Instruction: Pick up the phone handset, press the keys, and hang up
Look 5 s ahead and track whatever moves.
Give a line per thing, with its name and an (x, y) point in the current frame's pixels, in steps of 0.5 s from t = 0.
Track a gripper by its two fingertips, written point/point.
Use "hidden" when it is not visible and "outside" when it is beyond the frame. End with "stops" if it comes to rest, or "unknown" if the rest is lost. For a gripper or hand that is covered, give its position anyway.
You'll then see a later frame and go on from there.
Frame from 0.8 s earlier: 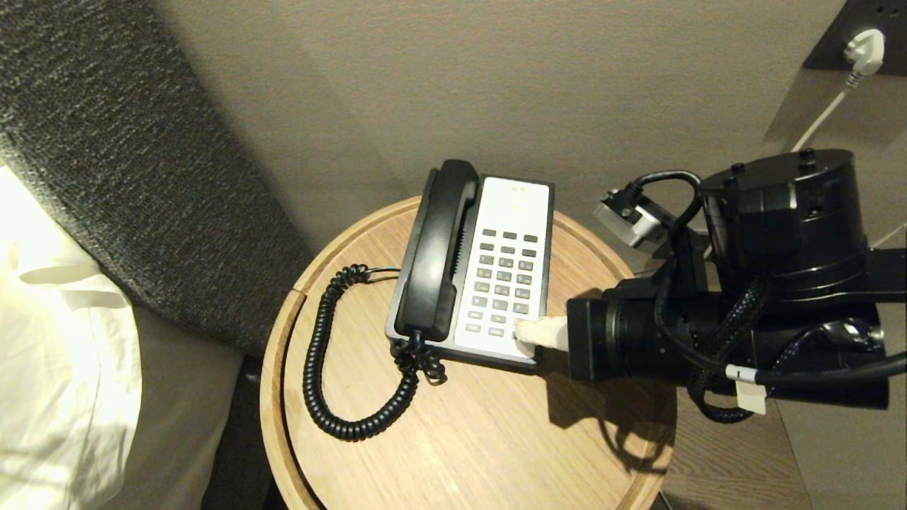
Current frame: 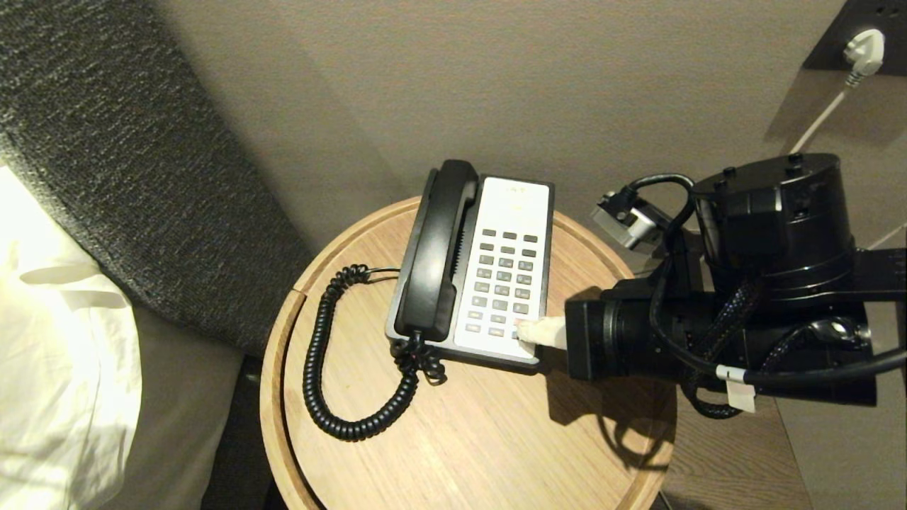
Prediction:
robot's right gripper: (521, 330)/(523, 330) (517, 331)/(518, 330) (520, 335)/(522, 335) (530, 307)/(532, 306) (560, 271)/(561, 271) (607, 253)/(608, 253) (643, 255)/(644, 255) (725, 279)/(726, 279) outside outside outside

